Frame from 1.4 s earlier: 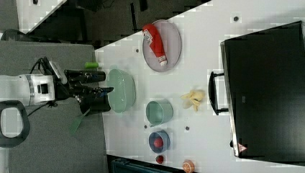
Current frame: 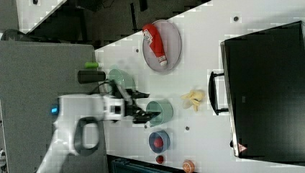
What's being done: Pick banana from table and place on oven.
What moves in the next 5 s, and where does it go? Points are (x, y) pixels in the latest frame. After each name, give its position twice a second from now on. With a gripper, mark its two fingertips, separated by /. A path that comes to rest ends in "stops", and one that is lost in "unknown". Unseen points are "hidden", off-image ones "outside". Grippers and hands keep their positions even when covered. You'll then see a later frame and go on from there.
yellow plush peeled banana: (194, 98) (194, 98) (194, 98) (195, 97) (180, 96) (157, 95) (180, 101) (221, 109) (255, 115) (250, 108) (245, 100)
black two-finger robot gripper: (149, 95)/(161, 113) (168, 92)/(179, 109) (180, 93)/(188, 106) (187, 95)/(191, 102) (174, 95)/(177, 101) (151, 94)/(154, 100) (172, 100)/(176, 106) (212, 107)/(216, 114) (242, 112)/(248, 120) (227, 103)/(239, 117) (211, 93)/(229, 113)

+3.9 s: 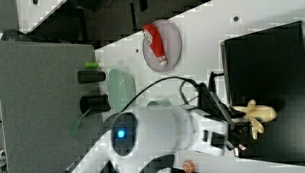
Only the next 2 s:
yellow plush peeled banana: (255, 116) (251, 109) (246, 102) (242, 95) (242, 95)
black two-finger robot gripper: (245, 114)/(250, 121) (229, 104)/(240, 117) (213, 94)/(231, 114) (189, 88)/(211, 112) (104, 104)/(118, 122)

